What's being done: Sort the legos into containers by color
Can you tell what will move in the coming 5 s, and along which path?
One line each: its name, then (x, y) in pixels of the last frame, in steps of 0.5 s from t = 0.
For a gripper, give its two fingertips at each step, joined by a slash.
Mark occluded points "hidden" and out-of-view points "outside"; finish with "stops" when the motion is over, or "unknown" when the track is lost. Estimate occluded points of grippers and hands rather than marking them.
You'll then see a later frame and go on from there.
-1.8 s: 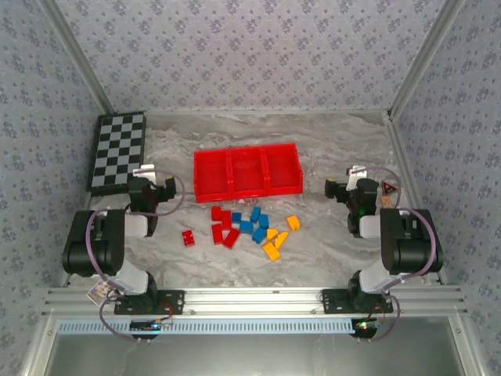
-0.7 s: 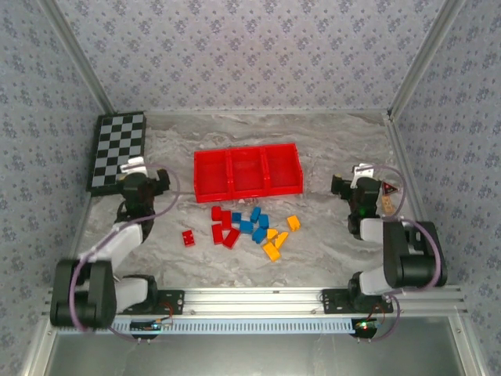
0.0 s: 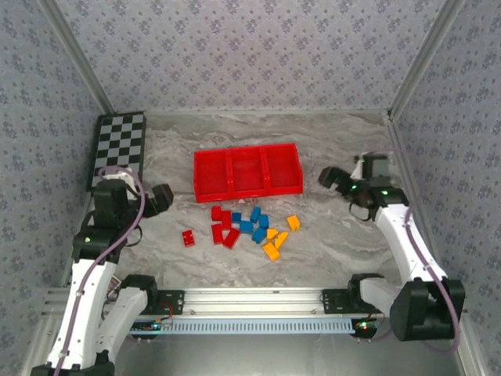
short yellow lego brick: (293, 222) (293, 222) (293, 223) (294, 223) (294, 223) hidden hidden (282, 174) (279, 178) stops
robot's left gripper: (137, 199)/(165, 189) (156, 214)/(182, 209) (155, 214)/(182, 210) (156, 214)/(183, 210) (156, 214)/(183, 210) (156, 214)/(183, 210) (156, 214)/(183, 210) (155, 214)/(182, 210) (153, 213)/(180, 209) (158, 213)/(184, 210) (159, 213)/(185, 210)
robot's right gripper: (323, 177)/(346, 190) (292, 218)/(317, 221) (283, 218)/(303, 215) (285, 221)/(302, 217) (288, 225)/(299, 222) (283, 206)/(290, 204) (282, 171)/(288, 169) (275, 170)/(290, 167) (279, 180)/(304, 183) (279, 227)/(300, 235) (280, 228)/(298, 236)

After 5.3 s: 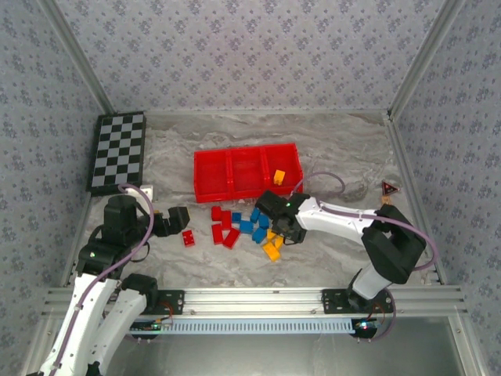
long yellow lego brick: (280, 240) (280, 240) (282, 240) (288, 232) (295, 189) (282, 158) (276, 163) stops
robot's right gripper: (283, 229)/(295, 234) (281, 231)/(293, 235) (283, 232)/(290, 234) (289, 223)/(294, 225) (299, 171)/(302, 172) (281, 149)/(283, 149) (273, 148)/(287, 151) (277, 153)/(301, 157) (283, 211)/(312, 215) (262, 249)/(286, 233) (265, 259)/(285, 241)

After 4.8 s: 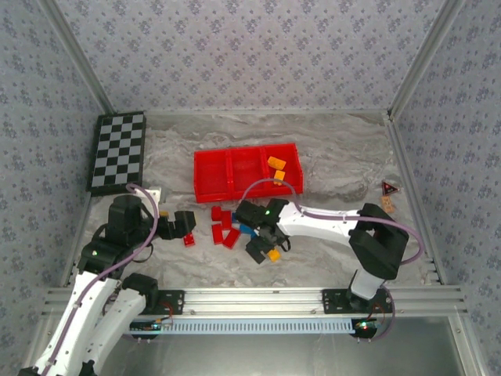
long yellow lego brick: (271, 251) (271, 251) hidden hidden hidden hidden (287, 170) stops
robot's right gripper: (260, 254)/(281, 235) (265, 260)/(281, 246) (266, 257)/(276, 249) (262, 241)/(268, 236) (274, 161)/(281, 160) (278, 162)/(289, 159) (275, 167)/(302, 162) (280, 206)/(309, 212) (263, 233)/(289, 237) (261, 236)/(284, 238) (270, 234)/(291, 237)

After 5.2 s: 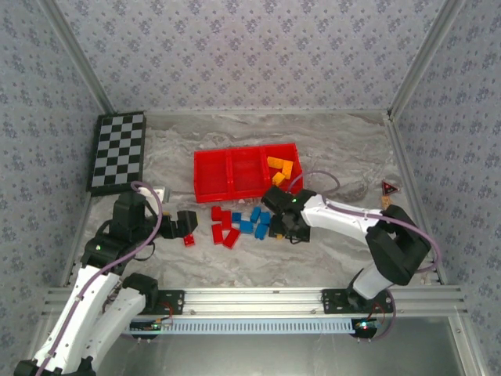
small rounded yellow lego brick: (279, 233) (279, 233) (279, 233) (280, 233) hidden hidden (275, 172) stops
robot's right gripper: (278, 233)/(298, 237) (279, 231)/(301, 233) (270, 235)/(293, 235) (277, 235)/(289, 234) (276, 222)/(284, 221) (289, 151)/(296, 151) (280, 158)/(290, 157) (273, 156)/(300, 152) (280, 187)/(311, 188) (265, 221)/(292, 225) (248, 229)/(271, 230)

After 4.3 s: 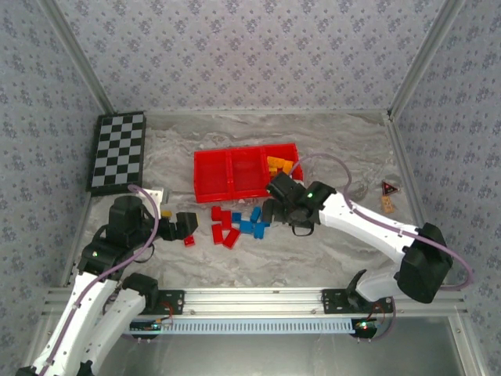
blue lego brick: (259, 231) (260, 231) (261, 231) (262, 231) hidden hidden hidden (244, 177) stops
robot's right gripper: (270, 215)/(298, 219) (254, 231)/(278, 232) (250, 233)/(267, 232) (259, 232)/(270, 232) (262, 229)/(270, 228) (253, 195)/(261, 194) (249, 165)/(256, 164) (239, 168)/(255, 165) (245, 172)/(273, 165) (267, 200)/(295, 195) (263, 218)/(288, 212)

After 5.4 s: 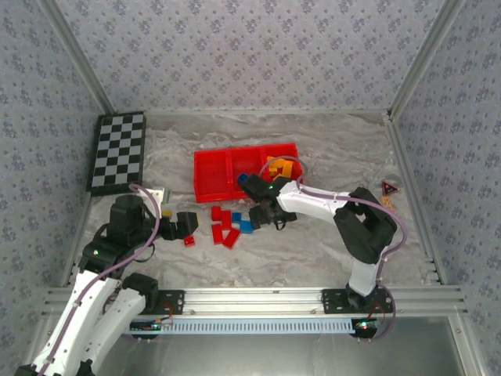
robot's right gripper: (261, 223)/(285, 217) (265, 217)/(287, 214) (264, 212)/(281, 211) (269, 211)/(277, 210) (260, 173)/(268, 172) (243, 160)/(251, 159) (237, 165)/(257, 163) (239, 181)/(265, 175) (247, 238)/(258, 211) (248, 244)/(248, 215) (248, 240)/(247, 216)

